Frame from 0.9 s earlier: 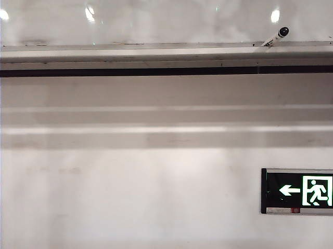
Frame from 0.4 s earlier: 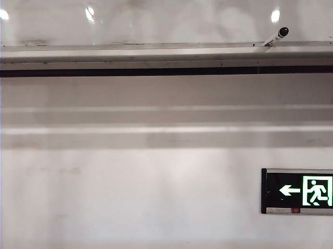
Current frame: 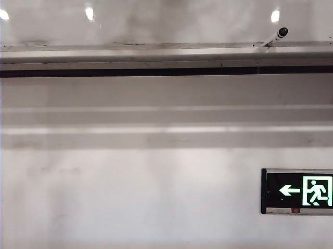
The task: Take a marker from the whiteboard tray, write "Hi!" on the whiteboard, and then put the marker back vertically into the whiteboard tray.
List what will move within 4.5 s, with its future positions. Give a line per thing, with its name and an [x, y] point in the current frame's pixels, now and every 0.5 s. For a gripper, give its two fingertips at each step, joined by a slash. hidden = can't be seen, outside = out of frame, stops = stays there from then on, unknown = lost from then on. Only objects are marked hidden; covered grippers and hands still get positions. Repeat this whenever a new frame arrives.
robot's left gripper: outside outside outside [4, 25]/[4, 25] outside outside stops

